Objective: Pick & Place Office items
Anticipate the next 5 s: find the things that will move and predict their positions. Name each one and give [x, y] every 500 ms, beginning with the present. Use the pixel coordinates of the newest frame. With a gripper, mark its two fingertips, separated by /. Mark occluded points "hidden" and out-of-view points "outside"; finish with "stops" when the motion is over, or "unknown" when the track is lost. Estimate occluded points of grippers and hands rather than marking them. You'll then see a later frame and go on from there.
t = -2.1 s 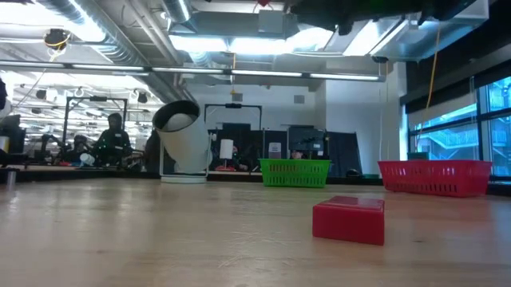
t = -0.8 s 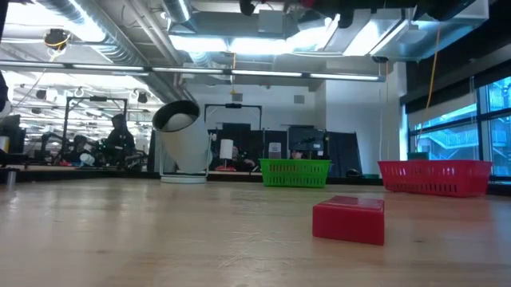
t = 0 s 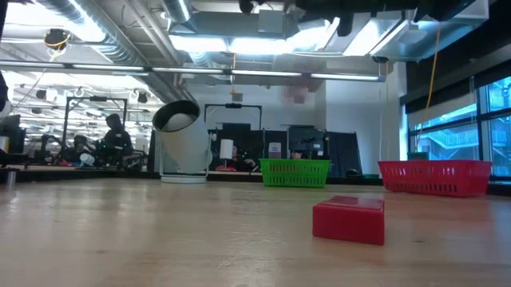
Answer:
small red stapler: [298, 89] [264, 185] [264, 185] [264, 185] [264, 185] [263, 186] [263, 186] [264, 185] [264, 184] [265, 182] [265, 124]
robot's left gripper: outside outside [236, 37]/[253, 24] [224, 33]/[239, 19] [195, 13]/outside [188, 2]/outside [187, 2]/outside [184, 6]/outside stops
robot's right gripper: outside/[296, 3] [294, 18]/[294, 18] [291, 46]/[293, 54] [279, 122]/[278, 128] [257, 165]/[255, 164] [262, 179]/[260, 181] [260, 175]/[254, 177] [256, 167]/[248, 167] [268, 188]/[258, 186] [268, 193]/[262, 190] [260, 129]/[260, 129]

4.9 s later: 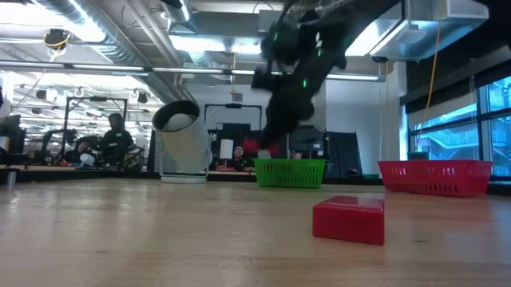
small red stapler: [261, 147] [279, 31] hidden [364, 98] [424, 150] [438, 164] hidden hidden hidden hidden hidden
robot's left gripper: [182, 7]/outside outside outside [169, 10]/[189, 11] [176, 21]/[195, 24] [177, 22]/[196, 25] [180, 26]/[198, 27] [188, 41]/[207, 29] [192, 22]/outside outside outside
robot's right gripper: [261, 152]/[260, 151] [267, 31]/[272, 35] outside [351, 89]/[357, 88] [425, 164]/[435, 159] [428, 172]/[442, 166] [401, 138]/[418, 134] [370, 94]/[366, 102] [384, 83]/[339, 97] [436, 186]/[341, 181] [396, 241]/[314, 224]

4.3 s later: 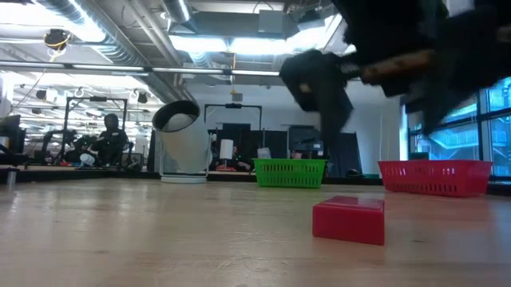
red rectangular box: [349, 220] [351, 217] [354, 215] [356, 213] hidden hidden hidden [351, 80] [387, 128] hidden hidden
robot's left gripper: outside outside outside outside outside outside [196, 7]/outside [198, 19]/[218, 20] [206, 51]/[224, 50] [212, 54]/[229, 51] [218, 51]/[235, 46]
robot's right gripper: [411, 128]/[328, 137] [391, 228]/[308, 210] [378, 238]/[327, 230] [352, 205]/[326, 200] [281, 21]/[278, 30] outside outside [348, 90]/[356, 92] [395, 150]/[407, 149] [394, 153]/[413, 152] [387, 115]/[398, 125]

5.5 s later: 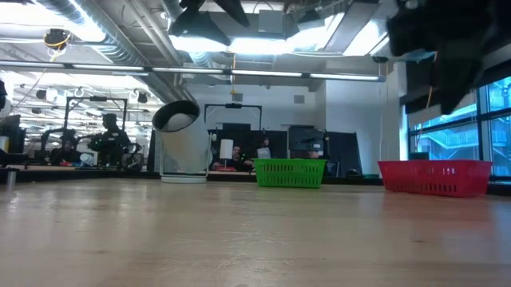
robot's left gripper: [230, 45]/[248, 28] [237, 47]/[259, 23] [236, 49]/[260, 19] [228, 33]/outside [225, 28]/outside [228, 31]/outside [228, 29]/[252, 2] [241, 14]/outside [244, 15]/outside [237, 23]/[253, 4] [204, 22]/[214, 12]
robot's right gripper: [443, 94]/[443, 114] [499, 79]/[487, 108] outside outside outside outside outside/[343, 9] outside outside outside [288, 47]/[293, 53]

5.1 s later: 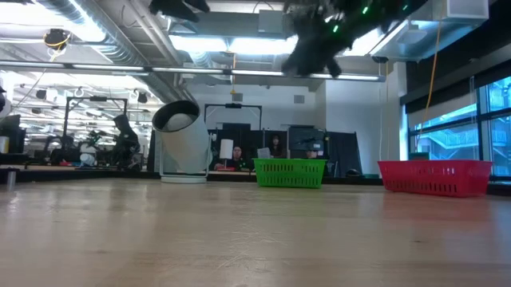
clear and green tape dispenser: [287, 69] [281, 124] [279, 141] [279, 146] hidden hidden hidden hidden hidden hidden hidden
robot's left gripper: [200, 21]/[210, 13] [192, 28]/[202, 22] [192, 29]/[203, 21] [192, 29]/[203, 21] [192, 28]/[203, 20] outside outside [134, 25]/[146, 16] [132, 52]/[144, 42] [118, 68]/[134, 61] [115, 71]/[130, 65]
robot's right gripper: [284, 67]/[290, 71] [277, 129]/[283, 133] [274, 147]/[281, 150] [275, 147]/[282, 150] [275, 139]/[286, 145] [306, 78]/[313, 84] [347, 70]/[352, 75] [343, 71]/[349, 75] [329, 103]/[338, 109] [345, 114]/[354, 121] [363, 106]/[372, 114]

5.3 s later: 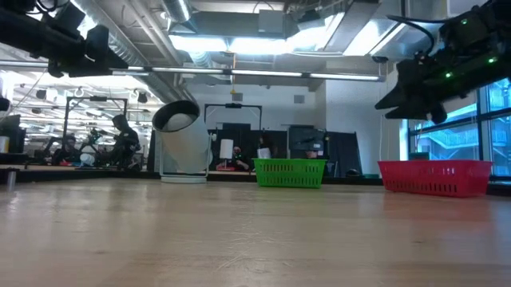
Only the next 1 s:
robot's right gripper: [374, 108]/[383, 116] [386, 104]/[395, 113] [386, 114]/[394, 123]

